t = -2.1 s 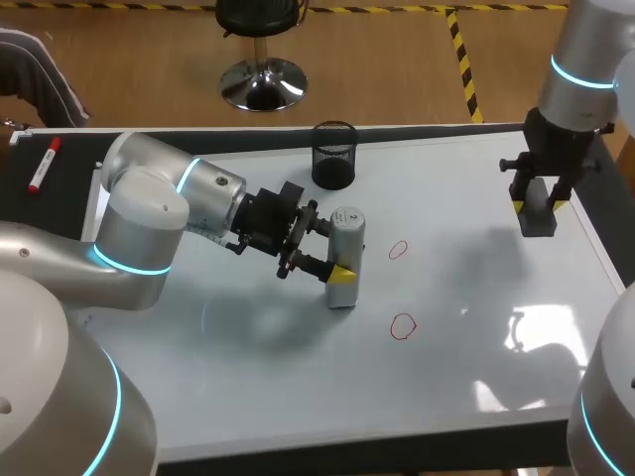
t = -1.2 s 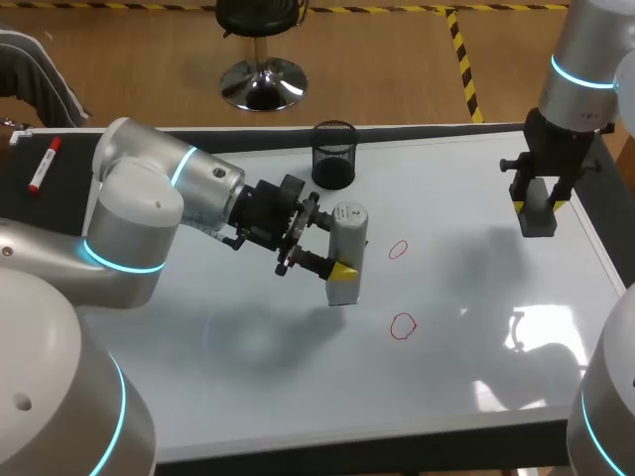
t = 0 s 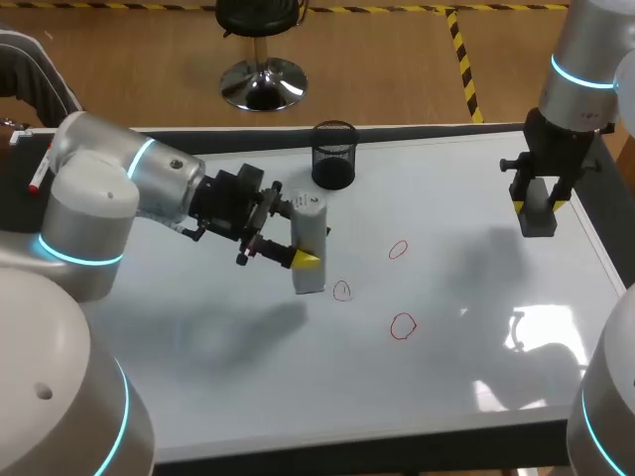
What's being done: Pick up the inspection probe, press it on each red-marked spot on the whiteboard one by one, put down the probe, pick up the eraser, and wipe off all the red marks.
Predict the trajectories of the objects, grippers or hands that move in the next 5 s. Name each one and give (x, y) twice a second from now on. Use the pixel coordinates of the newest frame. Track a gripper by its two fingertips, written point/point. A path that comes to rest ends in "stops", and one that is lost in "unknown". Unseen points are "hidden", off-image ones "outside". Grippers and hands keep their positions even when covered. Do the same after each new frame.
gray cylindrical probe: (309, 243) (283, 245) (257, 247) (231, 249) (212, 253) (203, 255) stops
dark gray eraser: (536, 206) (536, 206) (536, 206) (536, 206) (536, 206) (536, 206) (530, 211) (517, 222) (491, 238) (460, 246) (430, 254)
robot's left gripper: (331, 233)/(322, 259) (301, 232)/(292, 258) (275, 234)/(266, 262) (252, 237)/(244, 265) (230, 240)/(222, 268) (224, 242)/(216, 271) stops
robot's right gripper: (519, 211)/(545, 211) (519, 211)/(545, 211) (519, 211)/(545, 211) (519, 211)/(545, 211) (519, 211)/(545, 211) (519, 211)/(545, 211) (518, 212)/(545, 213) (503, 226)/(530, 229) (475, 241)/(503, 244) (444, 248)/(472, 251) (414, 256)/(441, 259)

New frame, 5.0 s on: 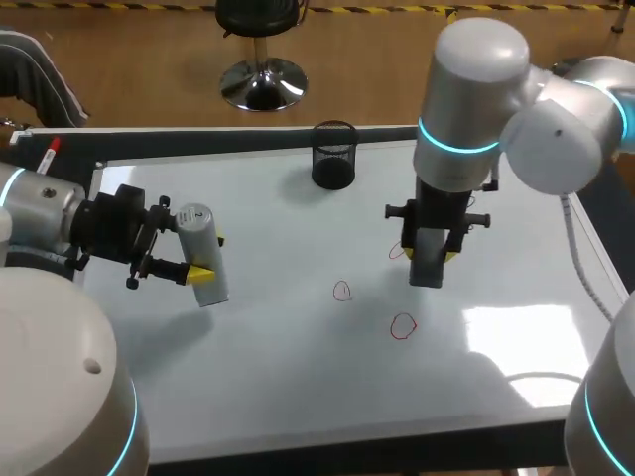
dark gray eraser: (430, 254) (402, 263) (374, 273) (351, 279) (330, 285) (325, 286) (321, 289) (321, 295) (319, 302) (326, 302) (346, 301)
robot's right gripper: (414, 256)/(441, 259) (383, 269)/(411, 271) (358, 277)/(387, 279) (337, 286)/(365, 286) (316, 289)/(344, 289) (306, 291)/(334, 292) (307, 291)/(335, 292) (305, 297)/(333, 297) (301, 306)/(328, 306) (309, 307)/(336, 307) (331, 306)/(358, 309)

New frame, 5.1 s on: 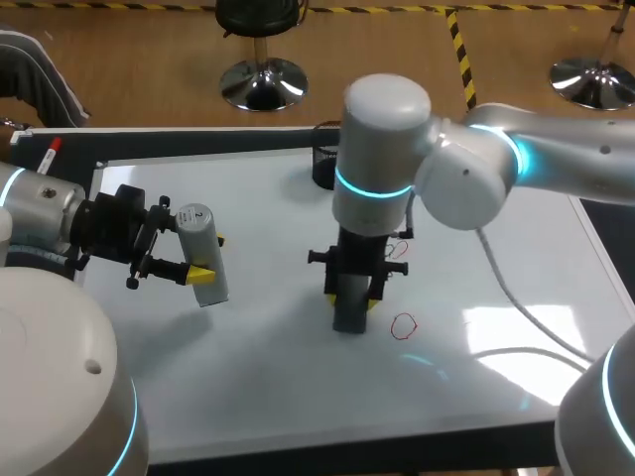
dark gray eraser: (351, 300) (354, 294) (321, 287) (300, 293) (307, 294) (329, 295) (347, 296) (357, 296) (362, 296) (364, 298) (371, 295)
robot's right gripper: (337, 304)/(364, 308) (340, 295)/(368, 298) (308, 291)/(335, 292) (286, 297)/(314, 297) (293, 299)/(320, 299) (314, 301)/(341, 302) (336, 302)/(363, 304) (346, 299)/(373, 301) (340, 302)/(369, 302) (348, 303)/(377, 303) (352, 302)/(381, 302)

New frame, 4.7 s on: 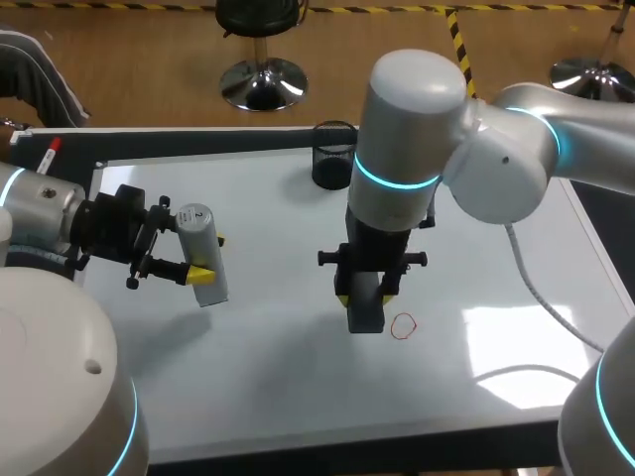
gray cylindrical probe: (202, 255) (202, 255) (202, 255) (202, 255) (202, 255) (202, 255) (203, 255) (205, 257) (215, 263) (237, 272) (268, 276)
dark gray eraser: (365, 298) (380, 292) (417, 287) (462, 285) (496, 285) (510, 283) stops
robot's left gripper: (223, 242)/(215, 271) (223, 242)/(215, 271) (223, 242)/(215, 271) (223, 242)/(215, 271) (223, 242)/(215, 271) (223, 242)/(215, 271) (223, 242)/(215, 271) (223, 242)/(215, 271) (235, 248)/(229, 276) (256, 259)/(251, 287) (288, 262)/(282, 292)
robot's right gripper: (347, 304)/(376, 304) (359, 298)/(389, 298) (397, 292)/(426, 292) (444, 290)/(474, 291) (475, 289)/(505, 291) (488, 289)/(518, 290) stops

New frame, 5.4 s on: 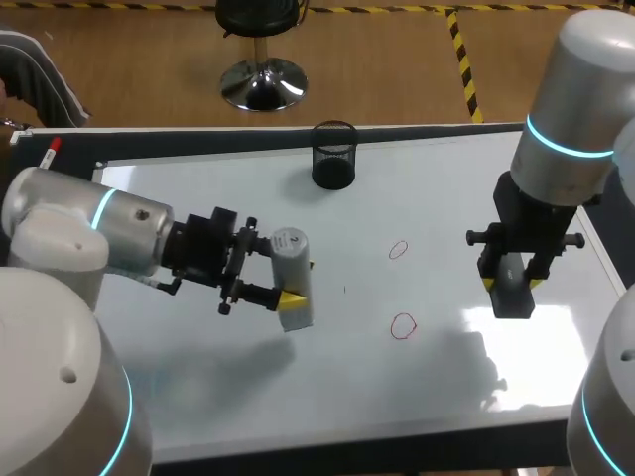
gray cylindrical probe: (293, 279) (323, 280) (353, 279) (375, 276) (390, 276) (398, 280) (407, 284) (409, 286) (410, 288) stops
robot's left gripper: (314, 267)/(308, 297) (348, 269)/(340, 299) (373, 269)/(364, 298) (398, 266)/(389, 294) (413, 265)/(403, 293) (419, 270)/(410, 297) (428, 276)/(418, 301) (431, 278)/(422, 304) (431, 282)/(423, 308) stops

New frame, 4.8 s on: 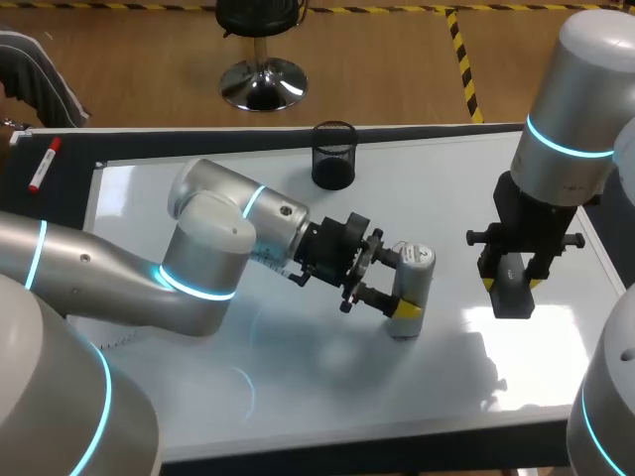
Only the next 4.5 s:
gray cylindrical probe: (411, 291) (411, 291) (411, 291) (412, 292) (412, 290) (412, 283) (402, 276) (387, 272) (371, 268) (338, 264)
robot's left gripper: (431, 284)/(423, 310) (431, 284)/(423, 310) (431, 284)/(423, 310) (434, 285)/(425, 312) (435, 283)/(426, 310) (433, 272)/(425, 300) (432, 268)/(424, 297) (424, 263)/(416, 292) (396, 256)/(389, 285) (360, 252)/(354, 282)

